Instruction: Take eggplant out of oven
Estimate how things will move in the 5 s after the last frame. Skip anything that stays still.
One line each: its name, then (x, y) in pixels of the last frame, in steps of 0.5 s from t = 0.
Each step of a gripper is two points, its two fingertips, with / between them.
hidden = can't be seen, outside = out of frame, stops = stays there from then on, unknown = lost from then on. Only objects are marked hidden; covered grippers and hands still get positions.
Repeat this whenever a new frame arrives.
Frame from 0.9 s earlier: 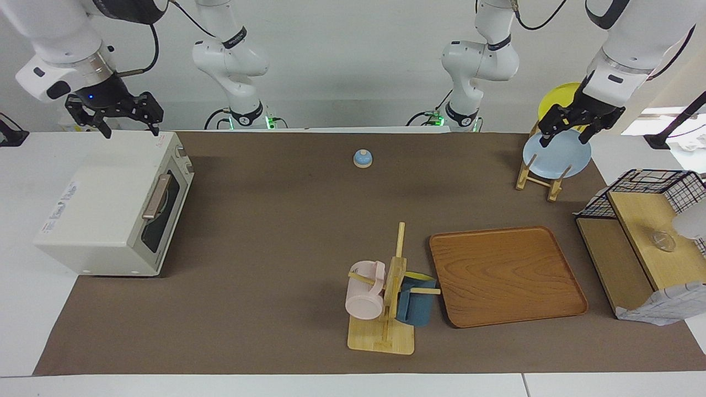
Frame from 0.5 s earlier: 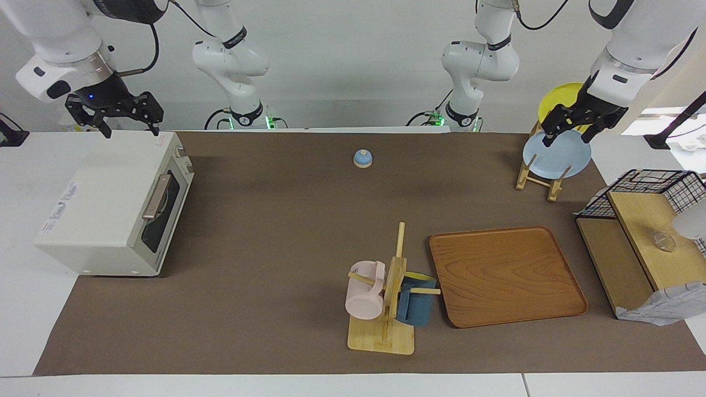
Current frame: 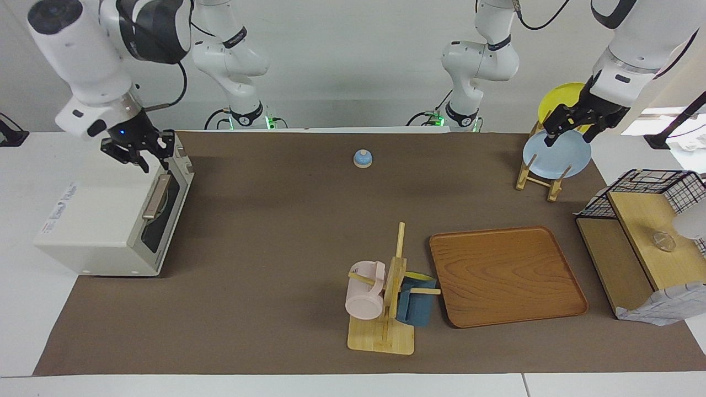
toaster oven door: (162, 213) (162, 213) (168, 215) (185, 222) (200, 228) stops
pale green plate: hidden hidden hidden (164, 206) (164, 206) (166, 207) (169, 208) (184, 207) (270, 204) (357, 223) (357, 223)
dark purple eggplant: hidden hidden hidden hidden (164, 210) (166, 210) (170, 210) (183, 207) (266, 204) (355, 222) (346, 227)
robot's left gripper: (550, 144)/(586, 140) (550, 144)/(586, 140) (550, 144)/(586, 140) (550, 144)/(586, 140) (550, 144)/(586, 140) (550, 144)/(586, 140) (550, 144)/(585, 140) (550, 144)/(585, 140) (550, 144)/(585, 140) (544, 143)/(579, 139) (420, 189)/(448, 182)
robot's right gripper: (147, 171)/(166, 168) (158, 189)/(159, 189) (169, 196)/(169, 196) (215, 218)/(216, 218) (242, 239)/(244, 239) (198, 201)/(219, 202) (190, 203)/(208, 203) (207, 202)/(208, 202) (309, 197)/(309, 197) (385, 220)/(391, 221) (318, 224)/(329, 225)

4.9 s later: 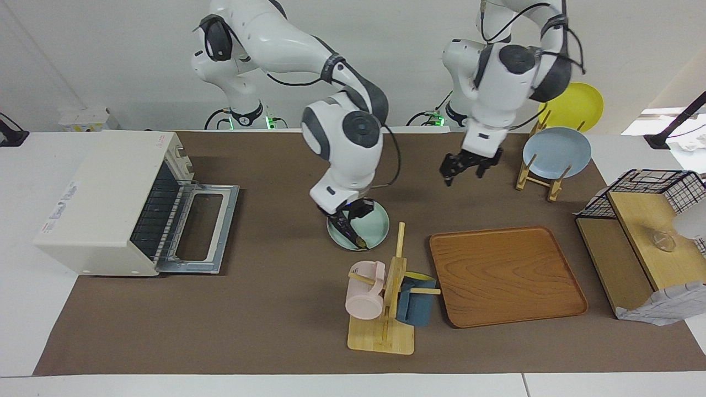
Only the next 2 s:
toaster oven door: (200, 228) (200, 228) (200, 228) (188, 224) (164, 214)
dark purple eggplant: (346, 227) (346, 227) (346, 227) (373, 234) (490, 265)
robot's left gripper: (437, 186)/(466, 179) (339, 212)/(364, 204) (337, 225)/(349, 221) (367, 235)/(379, 230) (484, 259)/(498, 256)
robot's right gripper: (332, 222)/(344, 223) (259, 232)/(261, 232) (231, 234)/(232, 234) (216, 223)/(217, 223) (152, 188)/(167, 186)

